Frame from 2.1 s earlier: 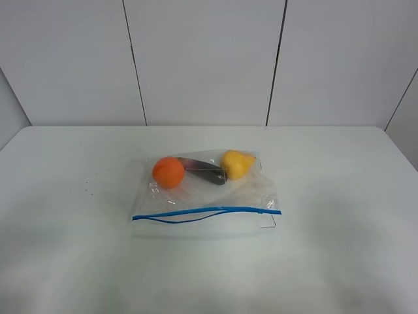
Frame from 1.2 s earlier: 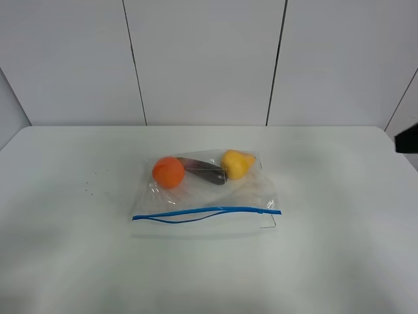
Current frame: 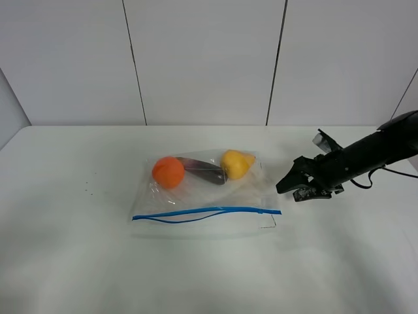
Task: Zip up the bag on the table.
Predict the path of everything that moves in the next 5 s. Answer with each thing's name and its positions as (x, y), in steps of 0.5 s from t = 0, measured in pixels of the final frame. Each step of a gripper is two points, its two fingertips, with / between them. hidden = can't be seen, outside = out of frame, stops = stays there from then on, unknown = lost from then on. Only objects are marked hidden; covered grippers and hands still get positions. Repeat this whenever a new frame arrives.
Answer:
clear zip bag with toy produce: (206, 188) (206, 188) (206, 188) (206, 188) (206, 189) (206, 189) (206, 189) (206, 188) (201, 179) (193, 165) (191, 161)
right gripper: (278, 191)/(295, 200) (263, 196)/(276, 207) (261, 201)/(270, 208) (260, 198)/(267, 206) (260, 198)/(266, 205) (259, 199)/(263, 205) (259, 201)/(262, 206) (258, 200)/(261, 205) (252, 185)/(254, 189) (237, 160)/(239, 165) (229, 152)/(231, 158)

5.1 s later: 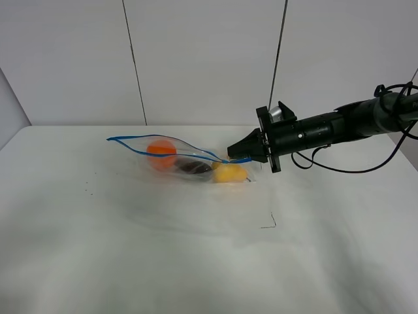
left gripper: outside outside outside outside (126, 116)/(103, 128) (209, 143)/(191, 165) (233, 153)/(227, 172) (235, 153)/(234, 169) (236, 153)/(237, 166) (236, 155)/(238, 162) (236, 157)/(237, 160)

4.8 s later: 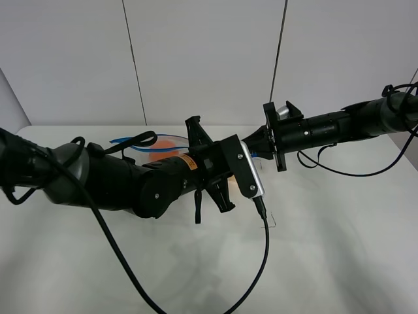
left gripper: (236, 157)/(237, 160) (236, 158)/(237, 160) (226, 152)/(227, 155) (201, 139)/(202, 142) (168, 127)/(168, 130) (135, 131)/(135, 134) (128, 130)/(129, 133) (112, 131)/(117, 145) (94, 130)/(102, 147) (91, 134)/(84, 143) (90, 152)/(62, 158)

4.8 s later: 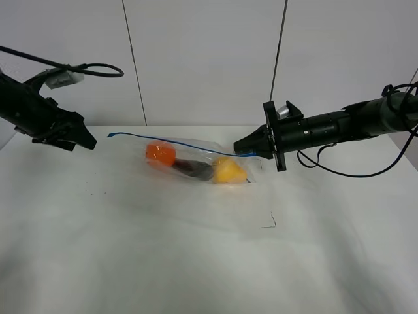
clear zip bag with toy produce: (191, 160) (191, 160) (191, 160) (191, 160) (191, 160) (191, 161) (191, 163) (190, 165) (182, 200) stops
left gripper: (95, 143)/(73, 149) (83, 162)/(50, 167) (59, 173)/(18, 180) outside outside outside outside outside outside outside outside
right gripper: (233, 145)/(234, 150) (233, 145)/(234, 150) (233, 145)/(234, 150) (233, 145)/(234, 150) (233, 145)/(234, 150) (233, 145)/(235, 152) (234, 147)/(236, 155) (234, 149)/(241, 162) (274, 147)/(302, 154) (309, 151)/(342, 147) (331, 168)/(369, 164)

